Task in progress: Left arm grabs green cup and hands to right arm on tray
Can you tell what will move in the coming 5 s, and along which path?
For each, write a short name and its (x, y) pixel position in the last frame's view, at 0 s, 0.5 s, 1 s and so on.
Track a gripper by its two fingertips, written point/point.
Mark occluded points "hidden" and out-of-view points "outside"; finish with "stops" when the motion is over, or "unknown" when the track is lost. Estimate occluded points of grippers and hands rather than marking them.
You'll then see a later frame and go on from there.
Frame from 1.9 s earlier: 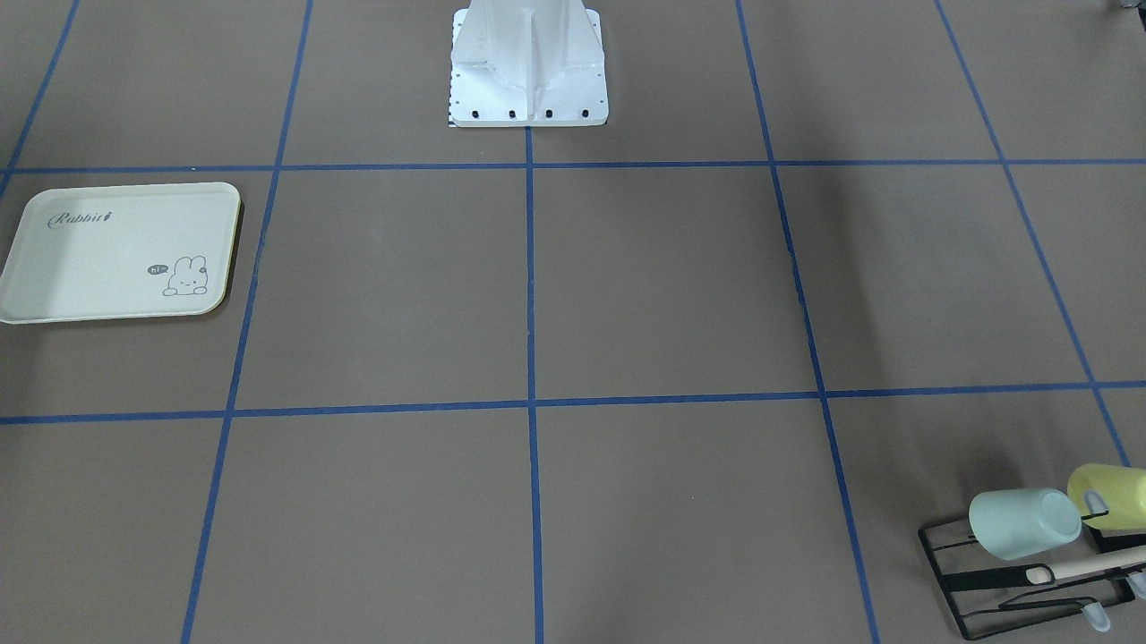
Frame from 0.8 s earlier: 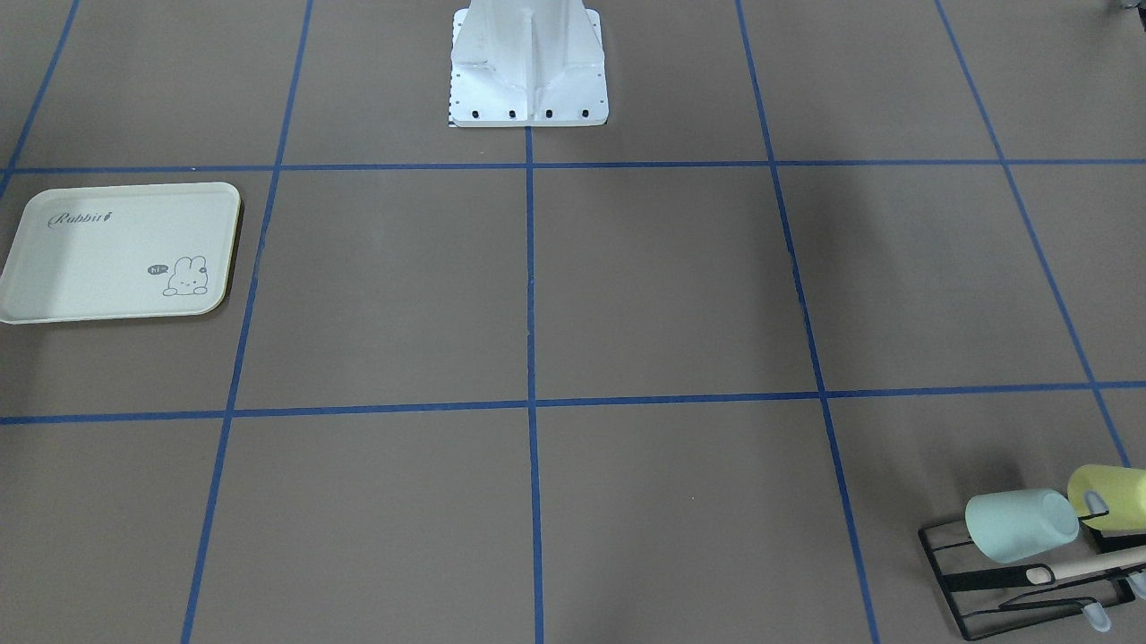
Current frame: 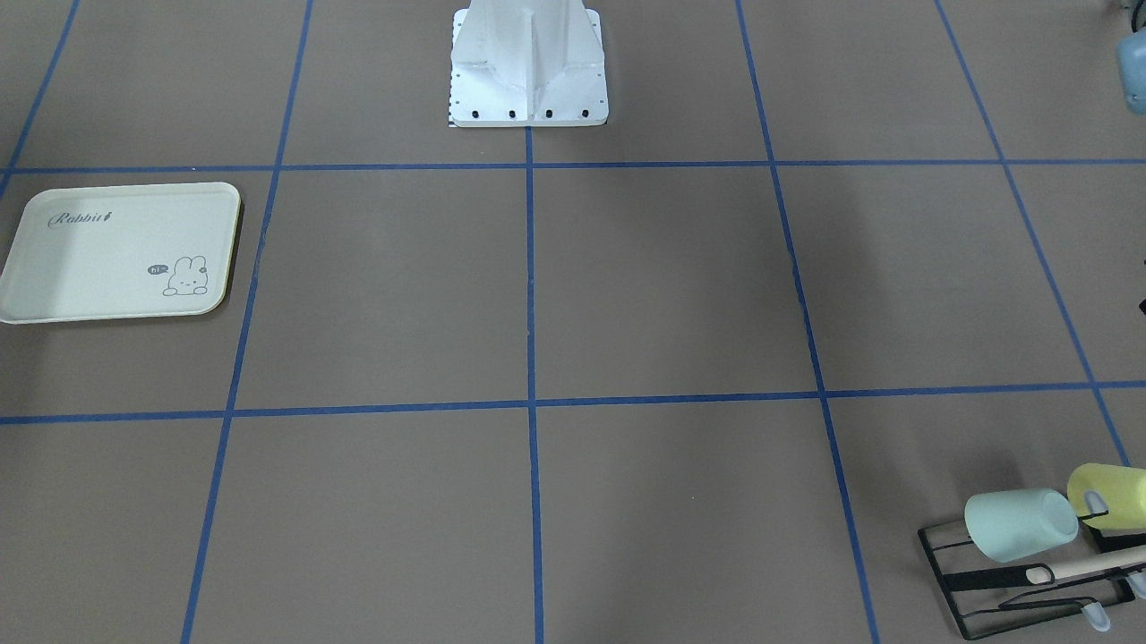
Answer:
robot's left gripper: outside outside/(1099, 371) (1137, 388)/(1072, 411) (1083, 399)/(1024, 428) (1054, 439)/(999, 470) (1050, 456)/(996, 488) (1048, 471)/(995, 505) (1061, 479)/(1009, 515) (1070, 501)/(1018, 541) stops

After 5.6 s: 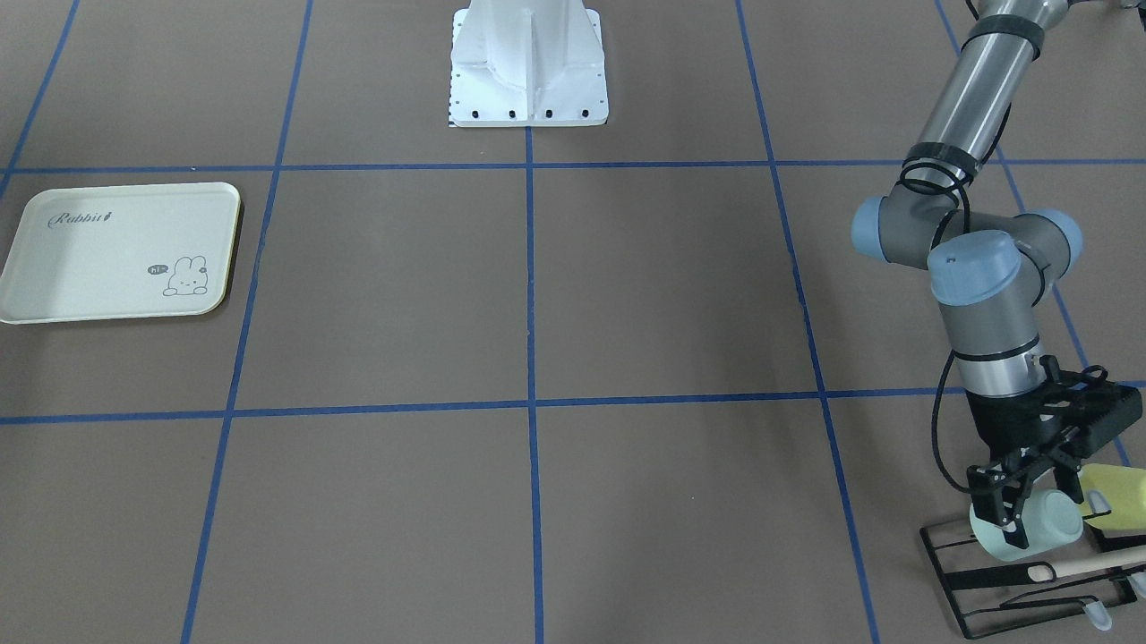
pale green cup: (1026, 524) (1024, 525) (1023, 526) (1027, 526) (1043, 513) (1074, 485) (1106, 456) (1041, 431) (932, 407) (827, 374) (734, 310)
robot's left gripper: (1072, 503)/(1021, 544) (1071, 504)/(1022, 544) (1068, 512)/(1028, 544) (1070, 519)/(1032, 548) (1093, 507)/(1052, 535) outside/(1111, 490) outside outside (1038, 420)/(1012, 441) (849, 371)/(837, 389) (713, 308)/(705, 335)
robot's right gripper: outside outside outside outside outside outside outside outside (11, 381)/outside (217, 338)/(170, 366) (365, 262)/(329, 302)

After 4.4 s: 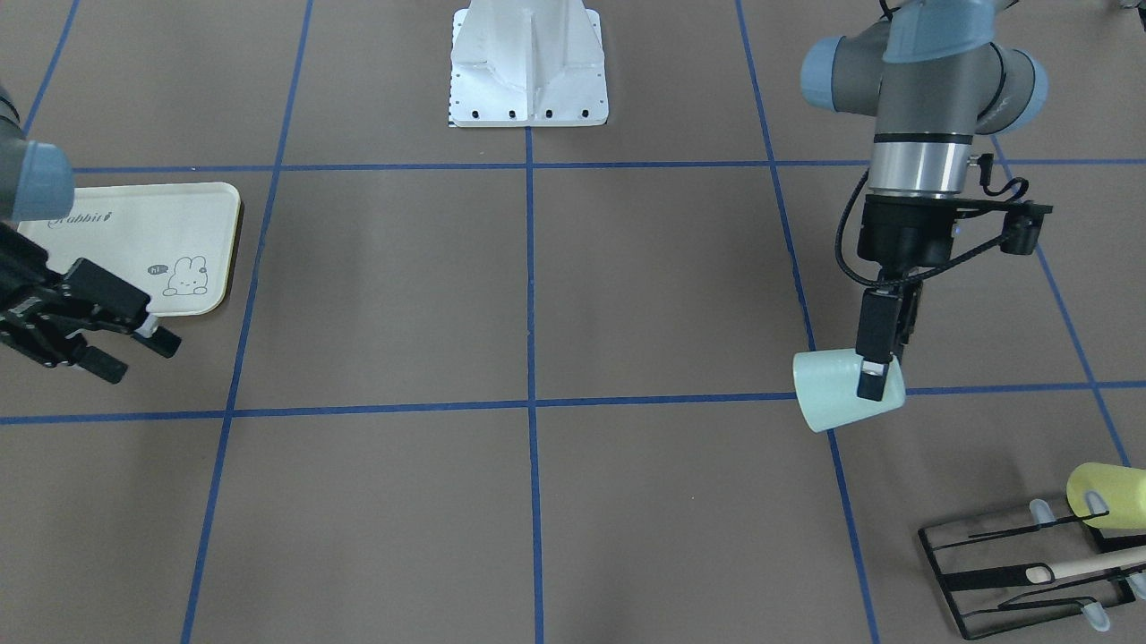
pale green cup: (847, 388) (754, 324) (661, 259) (608, 213) (595, 193) (588, 184) (584, 179) (578, 174) (572, 169) stops
robot's left gripper: (884, 382)/(870, 399) (734, 323)/(726, 349) (664, 256)/(657, 287) (635, 205)/(628, 242) (619, 189)/(618, 231) (611, 177)/(610, 221) (606, 170)/(605, 215) (602, 167)/(602, 213) (594, 159)/(593, 205) (588, 153)/(586, 198) (586, 150)/(584, 196)
robot's right gripper: (178, 353)/(128, 378) (336, 279)/(297, 316) (447, 200)/(423, 251) (478, 165)/(460, 223) (495, 158)/(478, 214) (499, 157)/(482, 214) (509, 152)/(492, 209) (518, 149)/(502, 203) (523, 153)/(507, 204) (523, 162)/(507, 212) (526, 169)/(510, 217)

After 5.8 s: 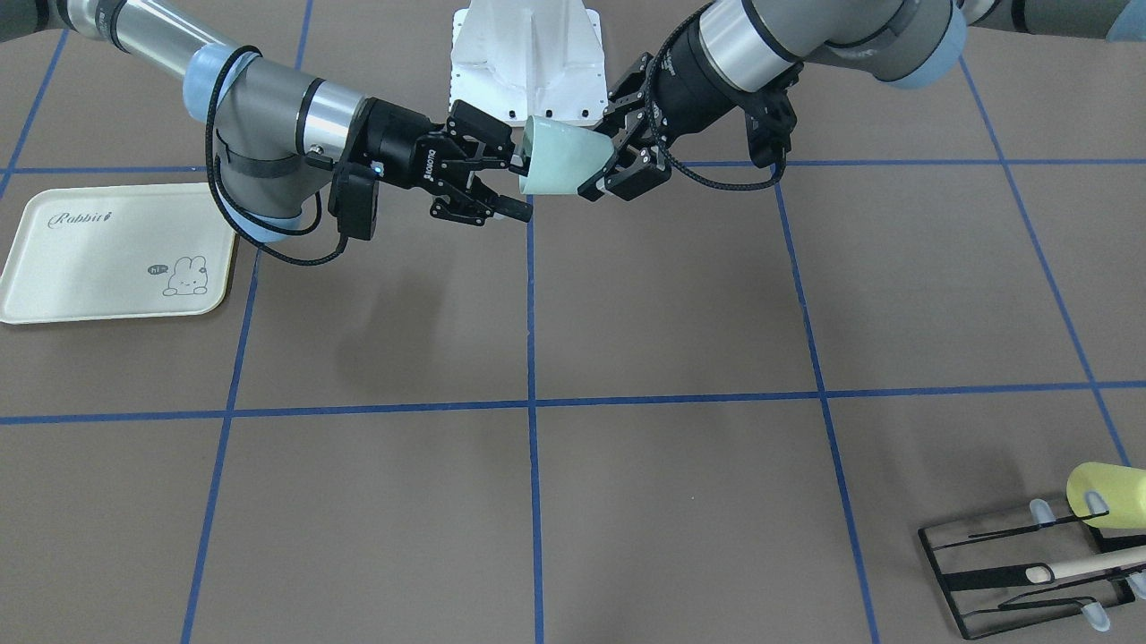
pale green cup: (566, 157) (567, 159) (567, 160) (566, 163) (562, 168) (558, 173) (463, 227) (343, 294) (228, 346) (131, 361) (65, 361)
robot's left gripper: (586, 149)/(584, 194) (586, 149)/(583, 194) (587, 152)/(586, 197) (587, 152)/(585, 197) (587, 148)/(584, 195) (590, 136)/(584, 198) (592, 137)/(587, 198) (608, 150)/(592, 201) (644, 181)/(612, 213) (703, 233)/(662, 245) (823, 279)/(776, 283)
robot's right gripper: (545, 177)/(530, 218) (552, 181)/(539, 216) (553, 184)/(545, 208) (553, 187)/(548, 200) (549, 193)/(547, 197) (544, 198)/(543, 201) (484, 261)/(482, 263) (343, 333)/(341, 335) (203, 370)/(201, 372) (105, 385)/(102, 387) (35, 387)/(32, 389)

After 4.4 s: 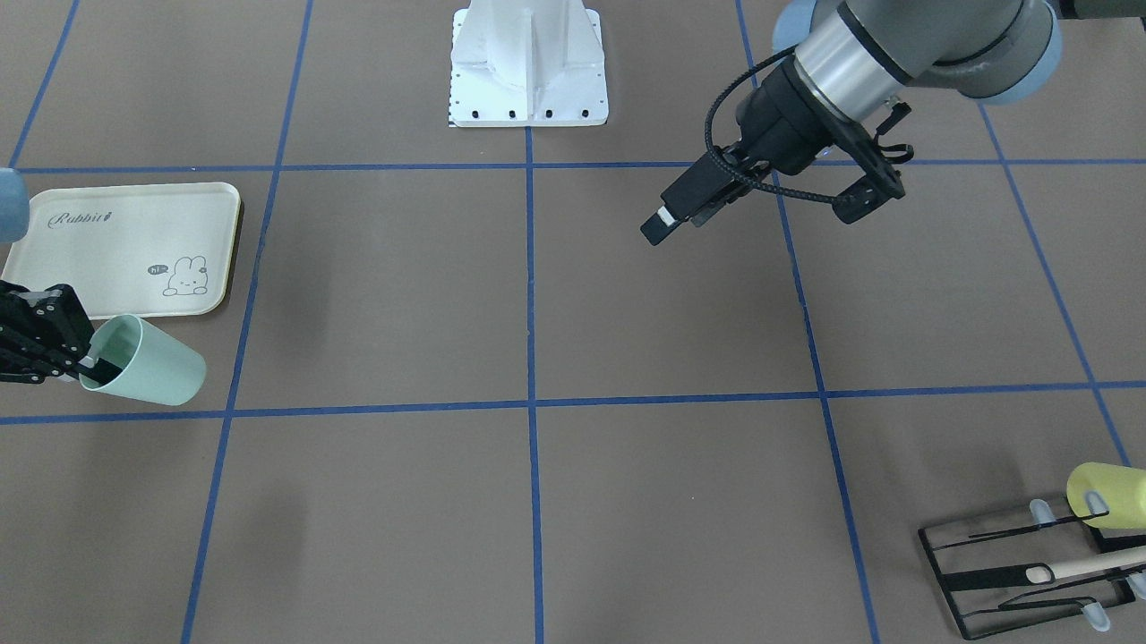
pale green cup: (145, 361) (80, 361) (60, 325) (67, 278) (77, 262) (87, 245) stops
robot's left gripper: (689, 221)/(648, 236) (795, 272)/(749, 276) (903, 265)/(846, 271) (942, 241)/(883, 248) (948, 235)/(890, 242) (950, 231)/(893, 238) (953, 224)/(896, 231) (965, 222)/(907, 228) (1041, 227)/(972, 226) outside/(1068, 216) outside/(1128, 195)
robot's right gripper: (123, 383)/(120, 385) (46, 390)/(42, 392) (24, 356)/(21, 358) (48, 287)/(45, 288) (49, 269)/(46, 271) (64, 260)/(61, 261) (91, 241)/(55, 256) (85, 214)/(21, 241) (22, 219)/outside outside outside

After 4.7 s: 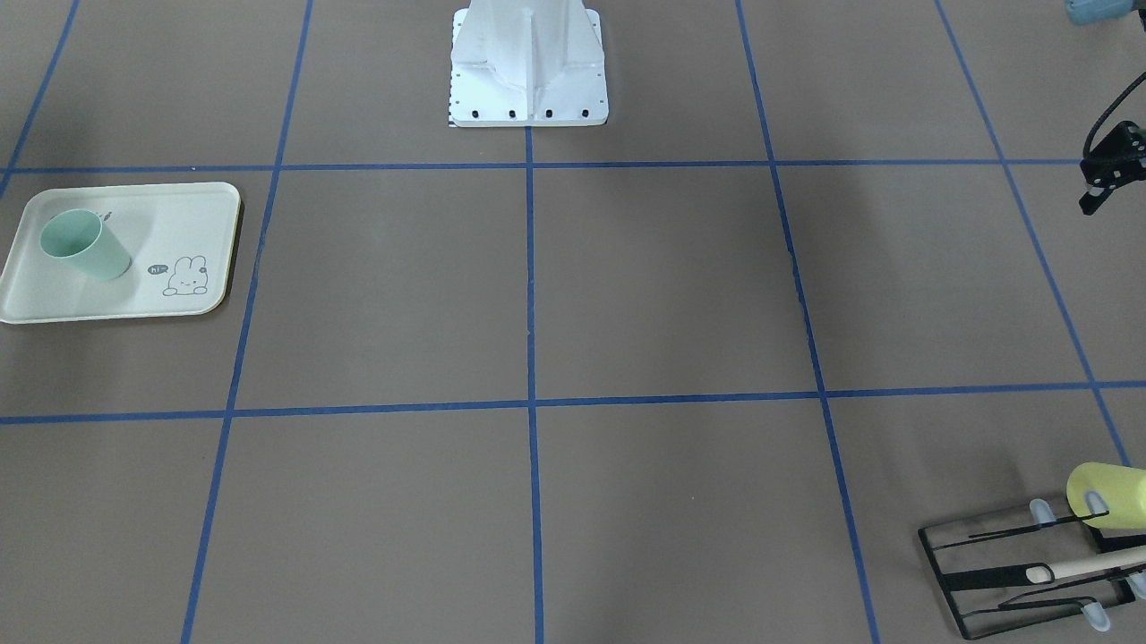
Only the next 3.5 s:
robot's left gripper: outside/(1087, 209) outside/(1138, 197) outside/(1140, 204) outside/(1129, 168) outside outside outside outside

